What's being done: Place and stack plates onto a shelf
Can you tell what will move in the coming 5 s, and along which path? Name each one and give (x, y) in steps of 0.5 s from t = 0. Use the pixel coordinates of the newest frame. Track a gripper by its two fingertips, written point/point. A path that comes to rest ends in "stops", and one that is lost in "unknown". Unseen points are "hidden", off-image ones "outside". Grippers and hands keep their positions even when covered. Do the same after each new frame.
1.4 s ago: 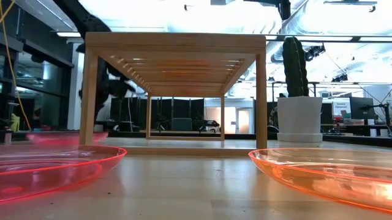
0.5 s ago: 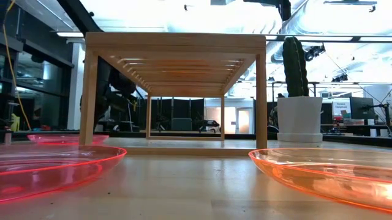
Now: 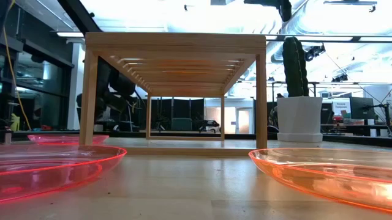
translucent pink plate: (68, 139) (72, 139) (76, 139) (78, 139) (78, 139) (75, 139) (84, 123) (115, 87) hidden hidden hidden
robot's left gripper: (85, 136)/(84, 136) (82, 125)/(82, 125) (85, 122)/(85, 122) (91, 124)/(91, 124) (87, 134)/(88, 134) (84, 137)/(85, 137) (70, 118)/(70, 118) (102, 73)/(102, 73) (123, 50)/(123, 50) (158, 39)/(158, 39) (164, 65)/(164, 65)

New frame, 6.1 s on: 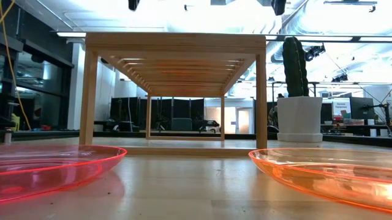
translucent orange plate: (334, 175) (334, 175) (334, 175) (334, 175) (334, 175) (339, 91) hidden hidden hidden hidden hidden
robot's right gripper: outside outside (359, 25)/(367, 49) outside outside outside outside (224, 14)/(224, 14) (219, 43)/(219, 43) (212, 44)/(214, 48) (219, 22)/(225, 36)

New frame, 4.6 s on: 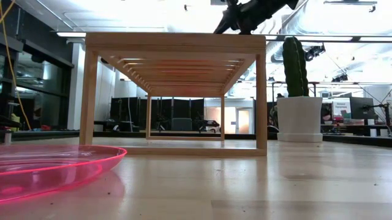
robot's left gripper: outside outside outside outside outside (18, 0)/outside outside outside outside outside outside
robot's right gripper: (210, 41)/(214, 49) (227, 18)/(233, 32) outside/(241, 13) outside/(235, 5) outside/(239, 9) outside/(242, 14) outside/(242, 15) (239, 2)/(243, 17) (239, 2)/(243, 17) (240, 6)/(244, 19) (240, 7)/(245, 20)

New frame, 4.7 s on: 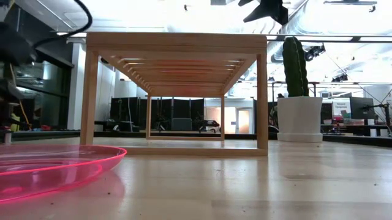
translucent orange plate: hidden hidden hidden (177, 15) (190, 31) hidden hidden hidden hidden hidden hidden
robot's left gripper: outside outside outside (165, 33)/(165, 33) (170, 43)/(170, 43) (169, 46)/(171, 41) (165, 26)/(169, 16) outside outside stops
robot's right gripper: (240, 6)/(244, 20) (240, 7)/(245, 20) (241, 8)/(245, 21) (241, 8)/(245, 21) (241, 8)/(245, 21) (241, 8)/(245, 21) (240, 7)/(244, 20) outside/(244, 14) (335, 18)/(335, 36) outside outside

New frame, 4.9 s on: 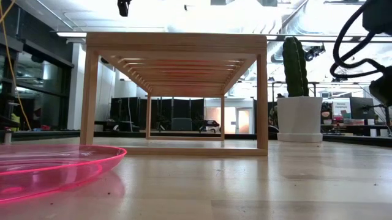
robot's right gripper: outside outside outside outside outside outside (218, 15)/(218, 15) (206, 57)/(206, 57) (206, 56)/(211, 62) (236, 28)/(242, 39) outside/(257, 12)

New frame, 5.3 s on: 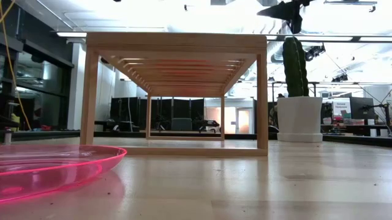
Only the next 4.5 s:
translucent pink plate: (53, 169) (53, 169) (53, 169) (56, 171) (60, 109) hidden (150, 9) hidden hidden hidden
robot's left gripper: outside outside outside/(1, 89) outside/(6, 140) outside/(1, 155) outside outside (162, 53)/(162, 53) (164, 70)/(165, 70) (164, 70)/(168, 64)
robot's right gripper: outside/(256, 12) outside/(257, 16) (258, 7)/(260, 24) (258, 14)/(261, 30) (257, 19)/(261, 35) stops

